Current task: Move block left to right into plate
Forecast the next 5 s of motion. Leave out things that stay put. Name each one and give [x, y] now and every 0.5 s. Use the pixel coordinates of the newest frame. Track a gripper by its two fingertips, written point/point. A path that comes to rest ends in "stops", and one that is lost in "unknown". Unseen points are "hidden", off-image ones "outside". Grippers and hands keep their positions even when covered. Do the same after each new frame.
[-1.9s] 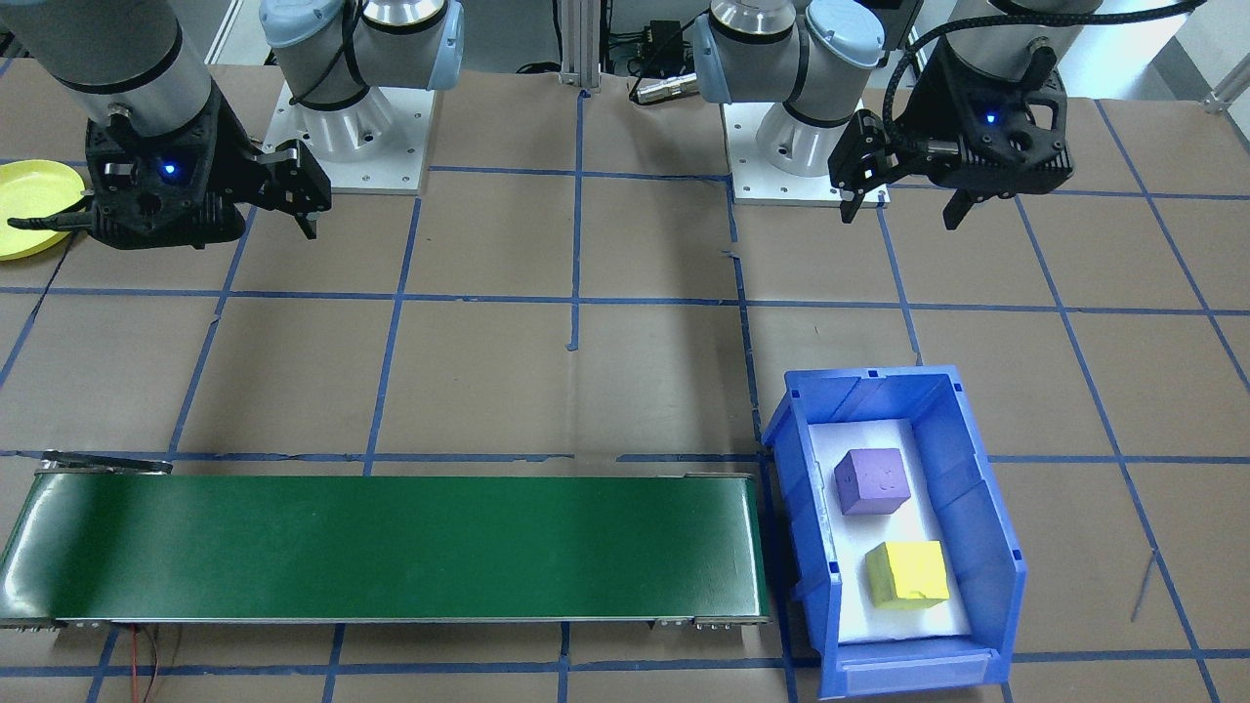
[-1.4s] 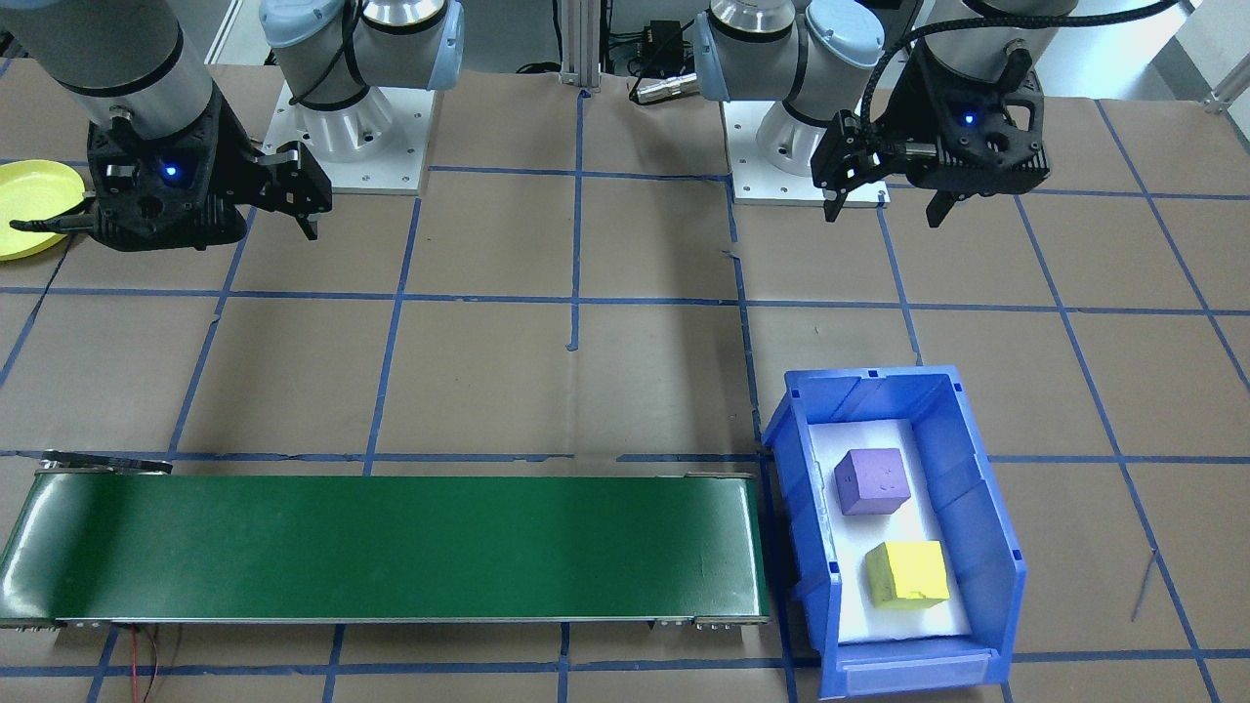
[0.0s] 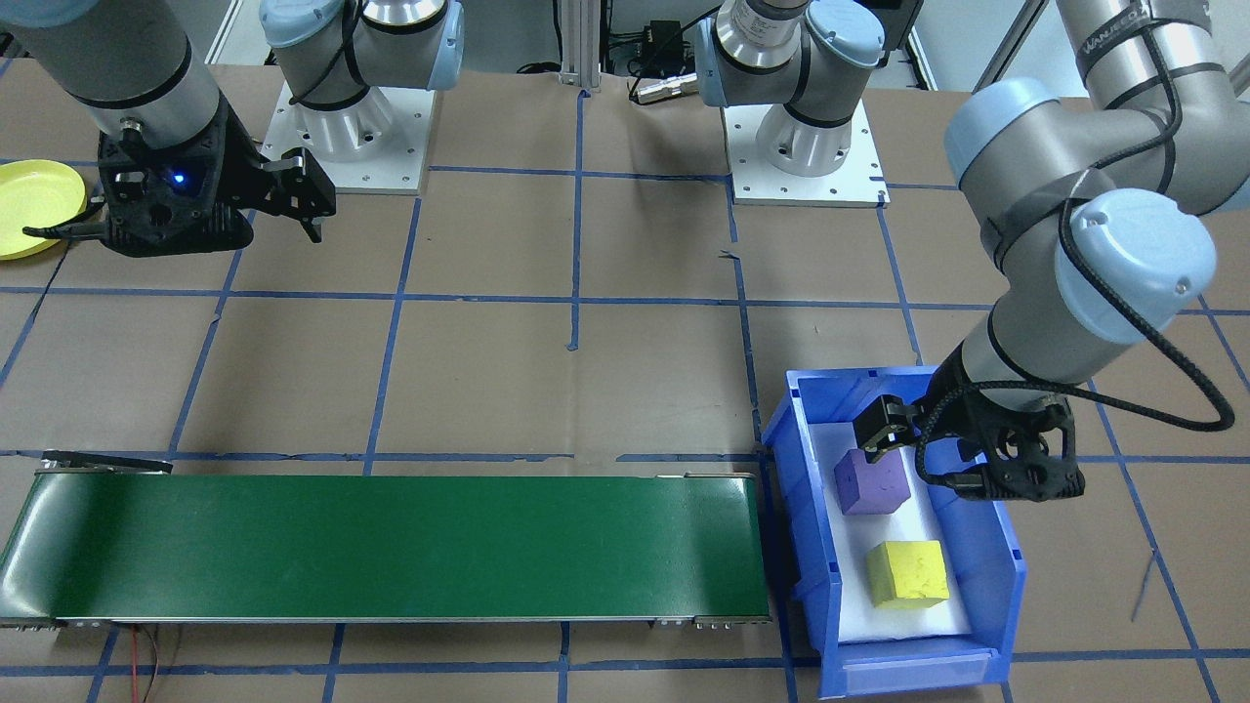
purple block: [871, 480] [871, 480] [871, 480] [877, 480] [867, 475] [829, 464] [758, 497] [697, 529] [670, 533] [643, 537] [613, 537]
right gripper: [869, 459]/[971, 488] [857, 471]/[947, 496] [844, 482]/[924, 504] [848, 486]/[919, 505] [846, 479]/[915, 496] [813, 466]/[884, 480] [734, 499]/[806, 512] [707, 536]/[784, 551] [790, 553]/[878, 578] [872, 570]/[973, 605] [877, 575]/[966, 605]

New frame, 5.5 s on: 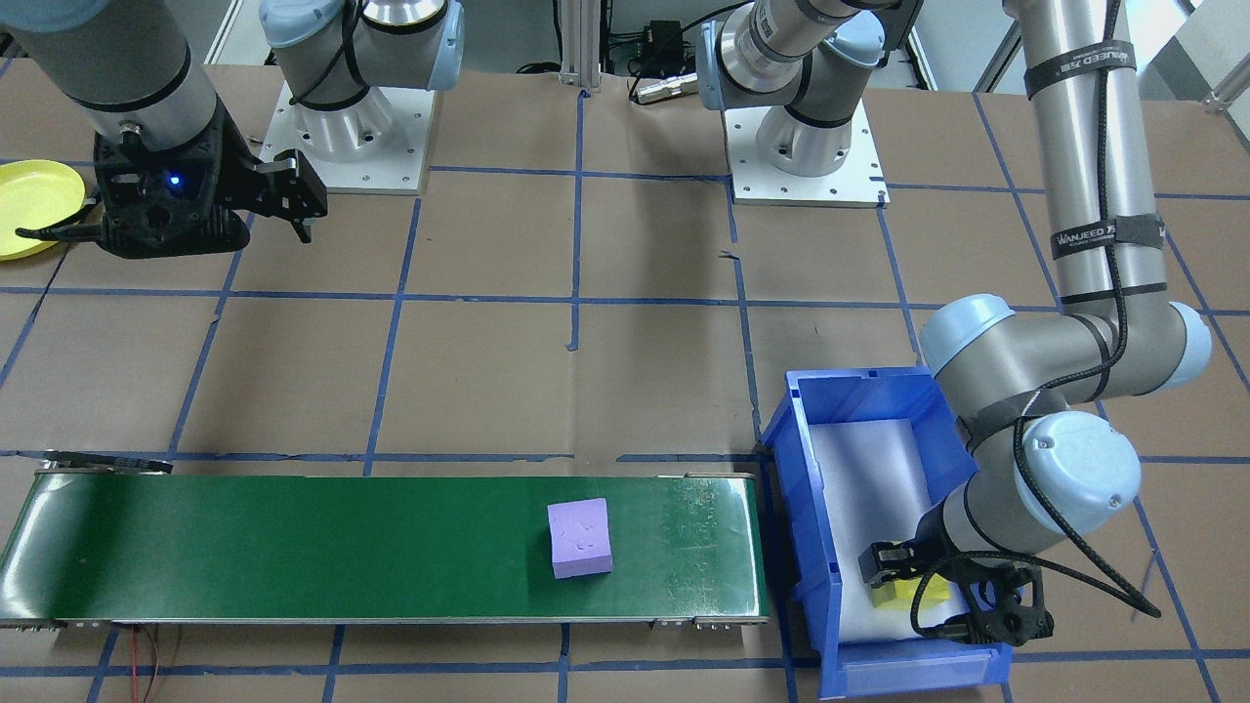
purple block: [580, 537] [549, 537] [518, 537] [487, 537] [456, 538] [425, 538] [395, 538] [371, 535] [347, 532] [276, 528] [188, 522]
yellow block: [906, 574] [857, 547] [808, 520] [760, 493] [726, 506] [692, 520] [660, 531] [628, 532] [597, 533] [565, 532] [534, 531]
left gripper: [307, 242]/[201, 252] [334, 329]/[233, 343] [361, 416]/[266, 435] [388, 503]/[298, 526] [390, 519]/[304, 541] [391, 534]/[309, 553] [390, 544]/[311, 562] [379, 541]/[306, 558] [368, 538]/[300, 554] [304, 527]/[235, 542] [221, 513]/[147, 528]
right gripper: [873, 578]/[947, 603] [826, 549]/[899, 570] [779, 520]/[851, 537] [732, 491]/[802, 503] [724, 475]/[805, 485] [718, 460]/[809, 468] [721, 431]/[821, 439] [758, 353]/[861, 359] [796, 275]/[901, 280] [810, 239]/[916, 243] [814, 219]/[921, 223]

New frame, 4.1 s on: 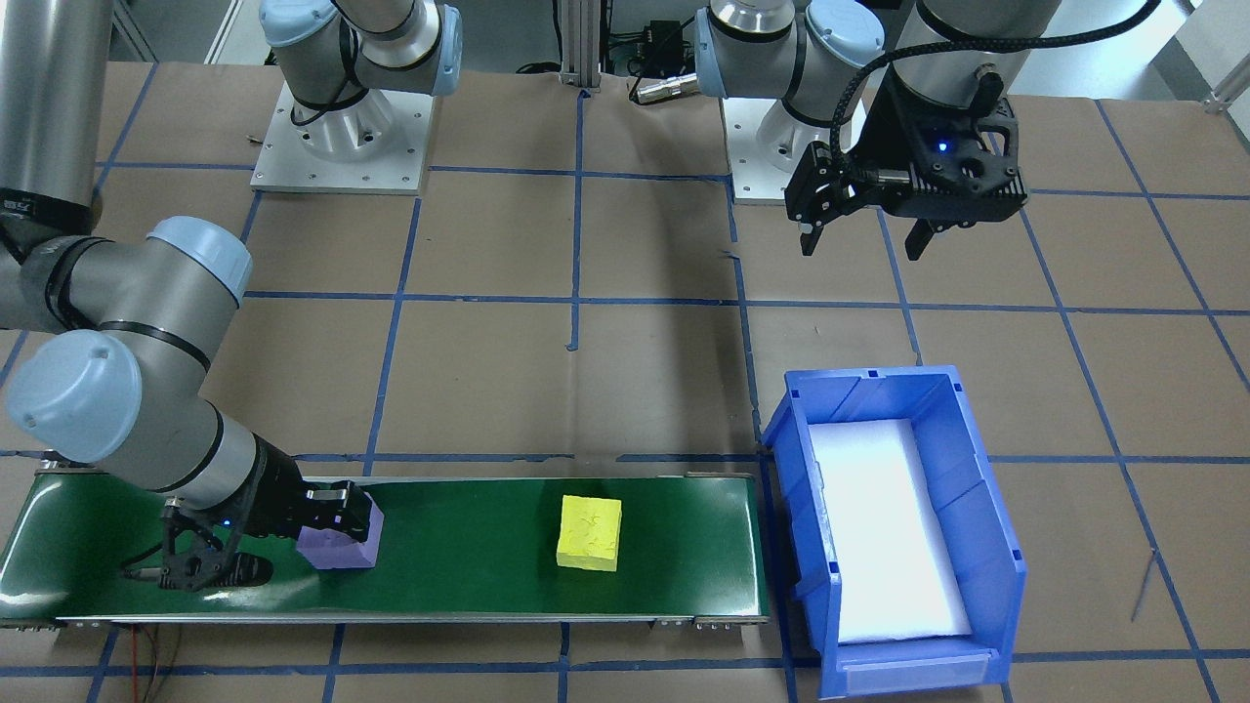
purple block: [340, 531] [252, 526] [170, 521] hidden hidden hidden hidden hidden hidden hidden hidden
yellow block: [588, 533] [557, 532] [526, 531] [501, 531] [476, 531] [439, 531] [403, 531] [367, 531] [334, 531] [302, 531] [269, 531]
left gripper: [365, 537]/[299, 553] [281, 523]/[211, 538] [203, 510]/[129, 525] outside outside outside outside outside outside outside [31, 489]/[0, 508]
right gripper: [807, 254]/[912, 258] [811, 234]/[917, 238] [814, 215]/[922, 219] stops

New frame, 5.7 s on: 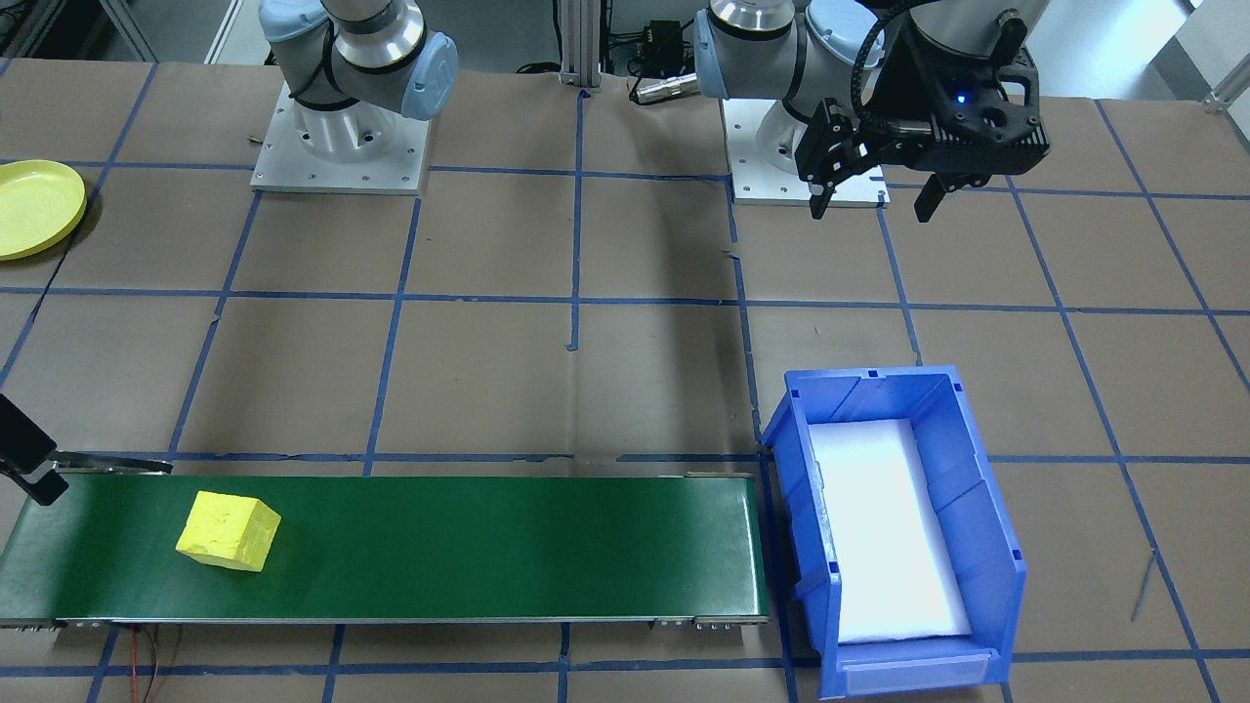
yellow block: [228, 531] [196, 530] [162, 529] [127, 527] [95, 517] [62, 508] hidden hidden hidden hidden [35, 191]
left gripper: [57, 496]/[0, 516] [69, 500]/[0, 521] [72, 525]/[0, 543] [71, 550]/[2, 562] [81, 538]/[12, 545] [91, 526]/[21, 528] outside outside outside outside [31, 207]/[0, 219]

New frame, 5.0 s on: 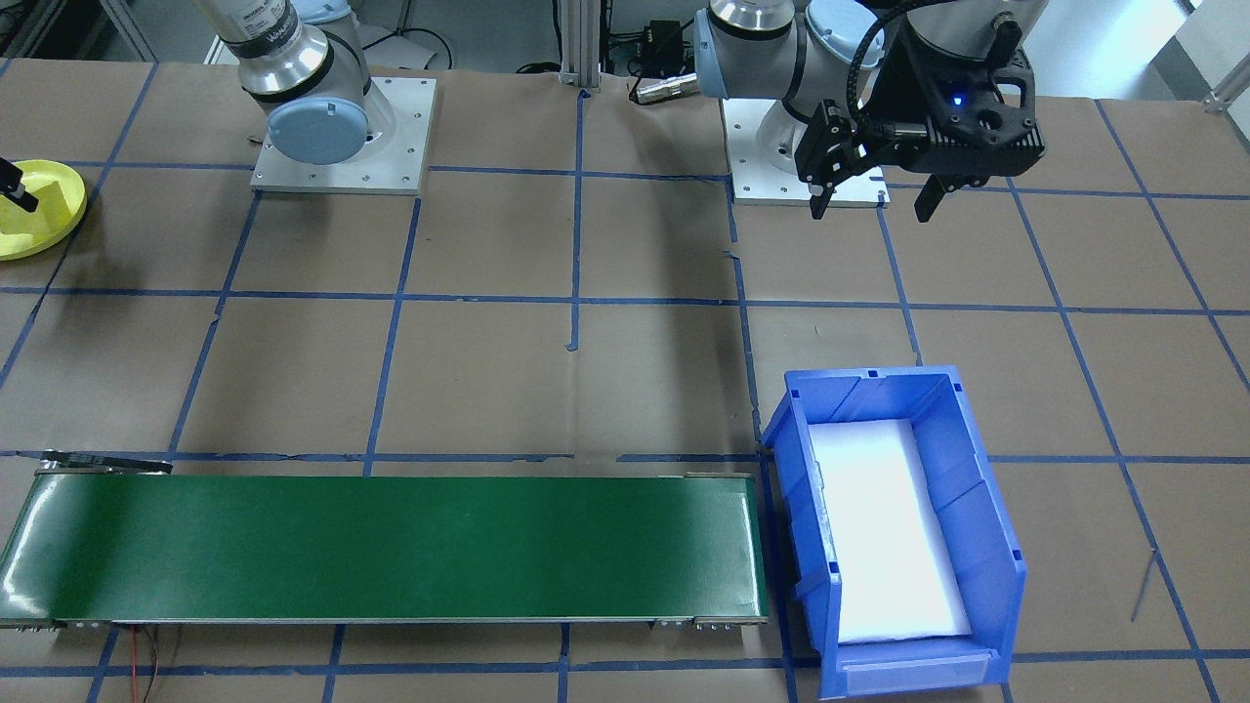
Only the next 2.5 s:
left gripper: [33, 207]/[0, 219] [7, 203]/[0, 219] [42, 253]/[0, 266] [85, 309]/[0, 318] [260, 331]/[156, 344] [317, 331]/[210, 346]

